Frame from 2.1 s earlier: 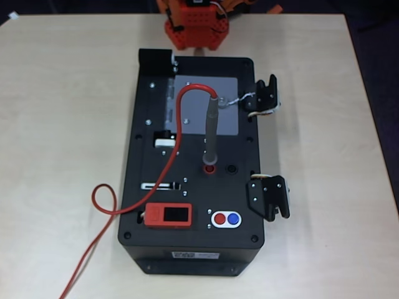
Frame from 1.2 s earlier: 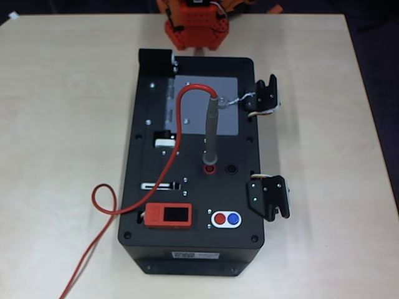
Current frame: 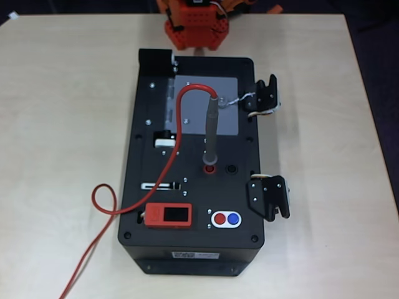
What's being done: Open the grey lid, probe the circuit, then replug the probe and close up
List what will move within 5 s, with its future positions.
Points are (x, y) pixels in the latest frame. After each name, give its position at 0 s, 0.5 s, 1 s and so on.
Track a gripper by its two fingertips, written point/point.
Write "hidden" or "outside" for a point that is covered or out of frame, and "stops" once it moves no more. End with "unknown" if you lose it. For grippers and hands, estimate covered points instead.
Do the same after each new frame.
orange robot gripper: outside outside outside outside outside (239, 14)/(244, 14) (232, 53)/(238, 53) (232, 87)/(241, 86) (241, 90)/(252, 87) (240, 86)/(249, 79) (235, 94)/(247, 82)

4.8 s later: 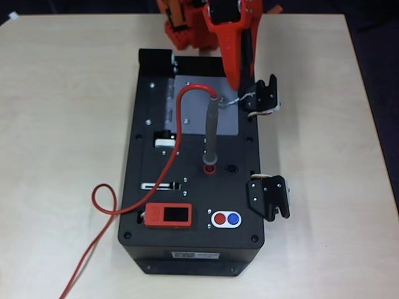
orange robot gripper: (236, 90)/(248, 79) (233, 101)/(246, 87) (239, 104)/(249, 93) (246, 107)/(254, 99) (242, 95)/(250, 88) (237, 79)/(245, 73) (231, 82)/(242, 75) (226, 91)/(240, 82) (224, 99)/(239, 88) (237, 103)/(247, 93) (239, 99)/(247, 90)

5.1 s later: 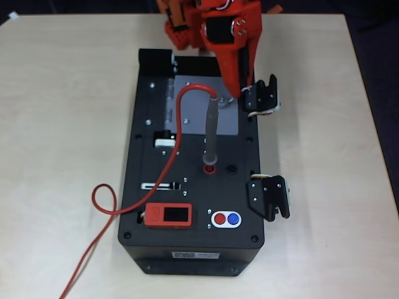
grey hinged lid: (204, 105) (201, 96) (183, 89) (157, 85) (144, 85) stops
orange robot gripper: (238, 98)/(246, 89) (221, 80)/(229, 75) (184, 73)/(194, 71) (133, 68)/(142, 67) (80, 81)/(115, 78) (64, 80)/(100, 79) (104, 96)/(141, 95) (156, 118)/(196, 116) (193, 138)/(235, 134) (194, 152)/(235, 149) (190, 166)/(226, 164)

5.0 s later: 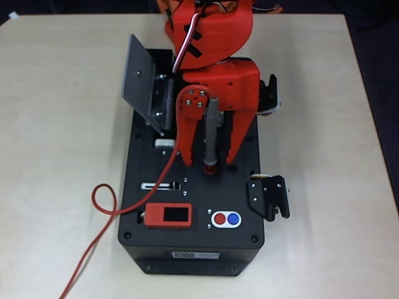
grey probe with red cable: (211, 133) (211, 129) (211, 125) (209, 118) (201, 94) (198, 64) (198, 50) (196, 50) (195, 52) (196, 56) (197, 59)
orange robot gripper: (190, 166)/(226, 164) (195, 162)/(223, 160) (201, 158)/(219, 156) (204, 150)/(215, 149) (194, 127)/(207, 126) (190, 102)/(201, 101) (191, 89)/(201, 88) (189, 88)/(199, 86) (187, 90)/(197, 88) (188, 93)/(198, 91) (188, 95)/(199, 94)

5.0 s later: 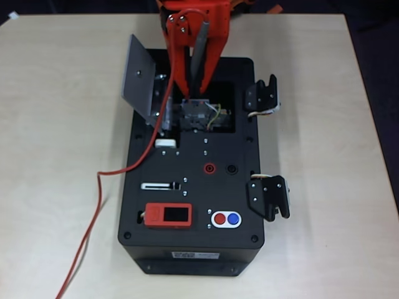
grey probe with red cable: (197, 59) (192, 60) (186, 61) (185, 61) (191, 60) (196, 58) (202, 54) (208, 51) (220, 66) (236, 95) (240, 116)
orange robot gripper: (188, 95)/(199, 94) (184, 96)/(195, 95) (180, 97)/(191, 95) (179, 98)/(190, 97) (182, 100)/(193, 99) (187, 101)/(198, 100) (193, 101)/(204, 100) (199, 101)/(211, 100) (211, 118)/(223, 117) (227, 147)/(239, 145) (232, 166)/(244, 164)

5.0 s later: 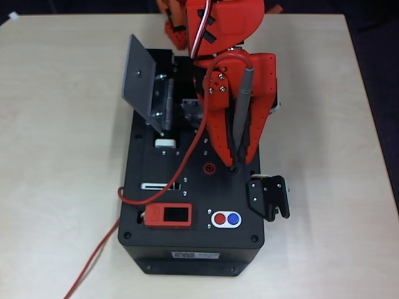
grey probe with red cable: (240, 116) (242, 117) (243, 115) (242, 116) (242, 119) (240, 121) (240, 121) (239, 120) (240, 125) (241, 131) (242, 136)
orange robot gripper: (232, 166)/(244, 164) (235, 164)/(247, 161) (235, 162)/(247, 159) (235, 163)/(247, 160) (234, 164)/(247, 162) (233, 166)/(245, 163) (232, 166)/(245, 163) (232, 165)/(244, 163) (232, 169)/(245, 167) (233, 175)/(245, 172) (233, 180)/(245, 178)

